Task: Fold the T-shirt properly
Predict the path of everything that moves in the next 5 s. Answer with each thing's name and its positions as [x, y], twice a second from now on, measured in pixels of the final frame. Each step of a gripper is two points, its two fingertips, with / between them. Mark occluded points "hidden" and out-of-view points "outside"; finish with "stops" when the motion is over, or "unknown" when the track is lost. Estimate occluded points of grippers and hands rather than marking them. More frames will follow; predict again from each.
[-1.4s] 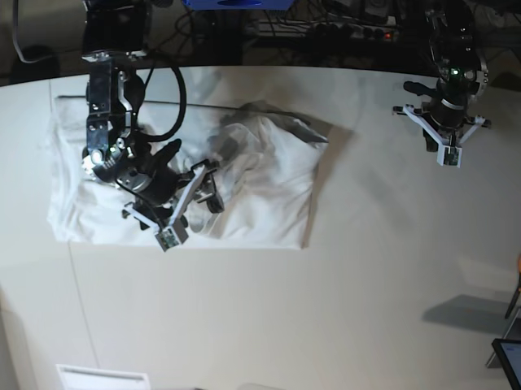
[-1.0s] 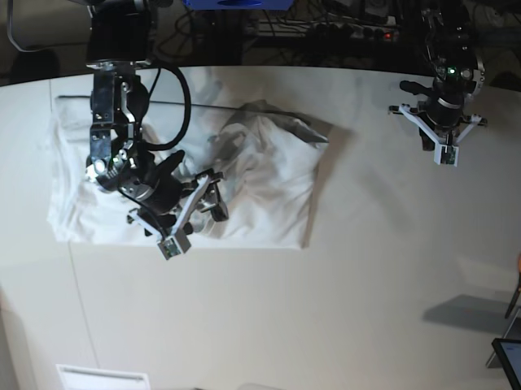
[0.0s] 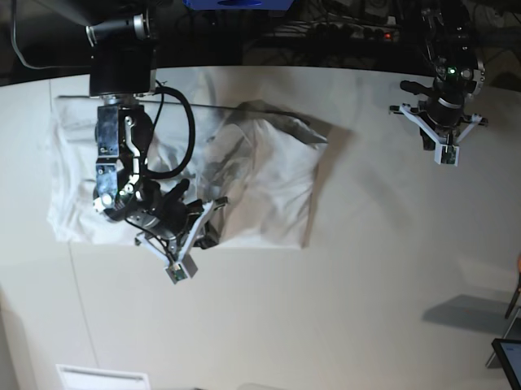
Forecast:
white T-shirt: [184, 175] [181, 176] [177, 177] [176, 177] stops
robot's left gripper: [424, 141]/[424, 141] [424, 141]/[424, 141] [423, 141]/[422, 141] [393, 133]/[393, 133] [394, 123]/[394, 123] [390, 129]/[390, 129] [372, 136]/[371, 136] [374, 126]/[374, 126] [394, 128]/[394, 128] [400, 129]/[400, 129] [399, 129]/[398, 129]
robot's right gripper: [217, 239]/[215, 240] [202, 237]/[200, 238] [178, 234]/[172, 237] [201, 181]/[181, 192] [254, 117]/[242, 125] [252, 126]/[226, 138] [234, 117]/[208, 128] [251, 117]/[225, 129] [244, 122]/[242, 123] [212, 127]/[210, 128] [205, 129]/[203, 130]

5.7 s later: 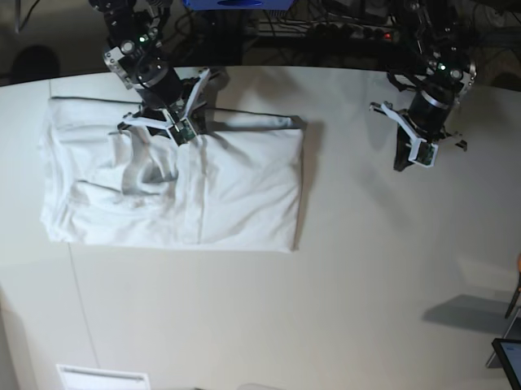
white T-shirt: [171, 176] [171, 176] [171, 176] [171, 176] [172, 176] [179, 176] [184, 177] [202, 182] [232, 191] [233, 195] [233, 196]
robot's left gripper: [393, 161]/[393, 161] [328, 200]/[328, 200] [278, 193]/[277, 193] [295, 170]/[295, 170] [281, 208]/[281, 208] [286, 196]/[286, 196] [271, 200]/[271, 200] [290, 192]/[290, 191] [332, 195]/[332, 195] [334, 211]/[334, 211] [401, 220]/[400, 220]
robot's right gripper: [208, 128]/[193, 136] [179, 137]/[162, 142] [144, 139]/[127, 141] [145, 146]/[128, 148] [150, 151]/[133, 152] [121, 167]/[104, 167] [119, 168]/[102, 168] [118, 168]/[101, 168] [119, 168]/[101, 168] [119, 169]/[101, 169] [123, 169]/[107, 168]

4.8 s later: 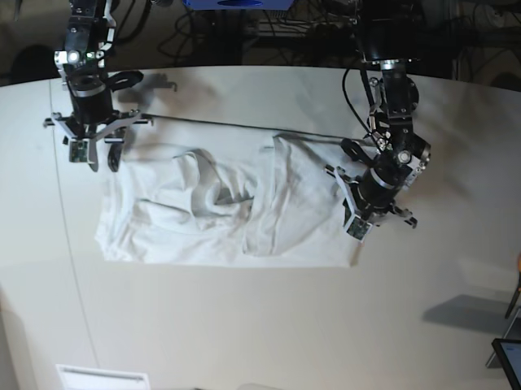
robot's left gripper: [351, 222]/[350, 222] [420, 186]/[420, 186] [416, 173]/[415, 173] [413, 168]/[413, 168] [412, 176]/[412, 176] [417, 175]/[417, 174] [422, 164]/[422, 164] [420, 164]/[420, 164] [411, 171]/[411, 171] [405, 160]/[405, 160] [398, 164]/[397, 163]
robot's right gripper: [121, 169]/[104, 168] [112, 169]/[97, 166] [124, 174]/[108, 172] [129, 165]/[113, 164] [129, 179]/[113, 178] [117, 229]/[102, 225] [98, 207]/[89, 189] [100, 200]/[91, 180] [100, 197]/[85, 180] stops

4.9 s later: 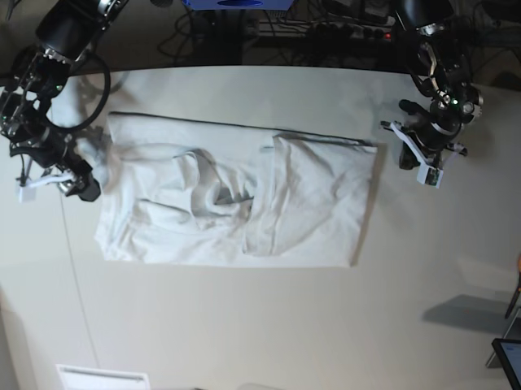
white T-shirt: [233, 196] [233, 196] [233, 196] [233, 196] [233, 196] [234, 195] [236, 194] [232, 194] [224, 192] [224, 192] [219, 193]
robot's left gripper: [400, 160]/[400, 160] [403, 165]/[403, 165] [397, 170]/[397, 170] [375, 177]/[375, 177] [368, 186]/[368, 185] [368, 186]/[368, 186] [368, 186]/[368, 186] [353, 186]/[353, 186] [353, 186]/[353, 186] [352, 187]/[351, 187] [330, 185]/[330, 185]
robot's right gripper: [99, 196]/[84, 178] [95, 194]/[80, 177] [85, 192]/[70, 175] [113, 200]/[100, 184] [148, 198]/[132, 185] [159, 193]/[147, 184] [155, 179]/[153, 178] [150, 180]/[149, 180] [139, 182]/[137, 181] [144, 181]/[142, 181] [144, 187]/[142, 187]

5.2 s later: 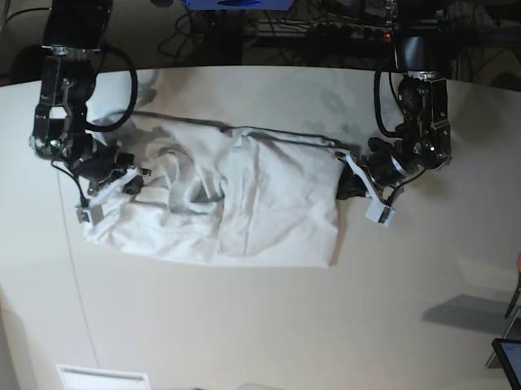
white T-shirt: [217, 193] [217, 195] [217, 195] [223, 196] [226, 198] [228, 204] [237, 207] [242, 207] [246, 206] [251, 206] [252, 203]
robot's left gripper: [330, 186]/[330, 186] [329, 185]/[329, 185] [329, 185]/[329, 185] [329, 185]/[329, 185] [316, 182]/[316, 182] [308, 187]/[308, 187] [307, 190]/[307, 190] [307, 190]/[307, 190] [307, 190]/[307, 190] [308, 190]/[308, 190] [334, 195]/[334, 195]
robot's right gripper: [144, 187]/[142, 187] [145, 193]/[143, 193] [144, 197]/[142, 197] [155, 198]/[153, 198] [182, 198]/[180, 199] [202, 213]/[199, 214] [232, 218]/[229, 219] [250, 218]/[247, 220] [265, 216]/[262, 218] [280, 211]/[257, 223] [305, 225]/[280, 239]

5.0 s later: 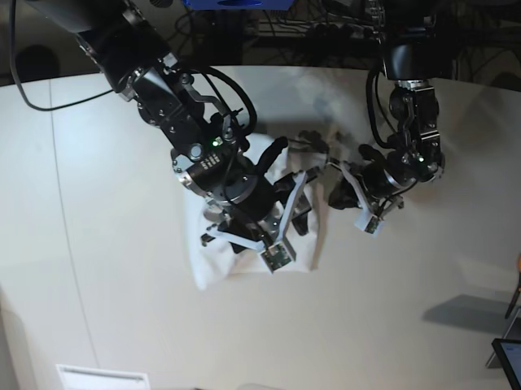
robot's left gripper: [334, 195]/[334, 195] [349, 193]/[349, 193] [348, 193]/[348, 193] [347, 193]/[347, 193] [347, 193]/[347, 193] [323, 195]/[323, 195] [308, 192]/[308, 192] [327, 192]/[327, 192] [362, 171]/[361, 171] stops
robot's right gripper: [305, 225]/[280, 239] [197, 275]/[169, 279] [167, 226]/[166, 226] [218, 214]/[218, 214] [234, 227]/[233, 227] [258, 229]/[257, 230] [271, 237]/[270, 237] [273, 255]/[273, 255] [275, 261]/[275, 261] [260, 236]/[260, 237] [269, 268]/[268, 268]

